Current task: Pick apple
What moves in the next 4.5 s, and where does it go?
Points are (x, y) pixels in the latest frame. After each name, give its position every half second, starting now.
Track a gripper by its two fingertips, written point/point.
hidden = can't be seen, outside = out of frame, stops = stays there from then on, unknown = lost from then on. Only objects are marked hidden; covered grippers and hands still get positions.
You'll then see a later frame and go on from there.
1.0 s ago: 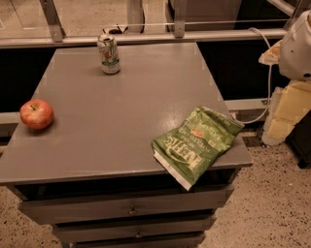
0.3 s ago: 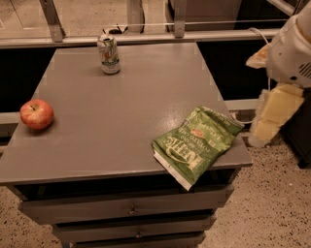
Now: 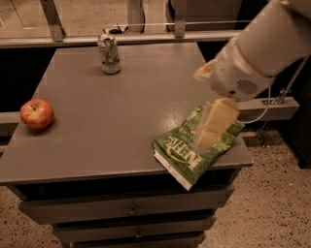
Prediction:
red apple: (37, 114) (37, 114) (37, 114) (37, 114) (37, 114) (37, 114) (37, 114) (37, 114) (37, 110) (41, 107)
robot gripper: (199, 149)/(195, 76) (150, 151)/(150, 79) (131, 151)/(133, 79) (101, 148)/(105, 81) (67, 147)/(74, 84) (47, 142)/(59, 82) (35, 138)/(52, 82) (31, 131)/(44, 96) (30, 124)/(40, 99) (34, 120)/(43, 95)

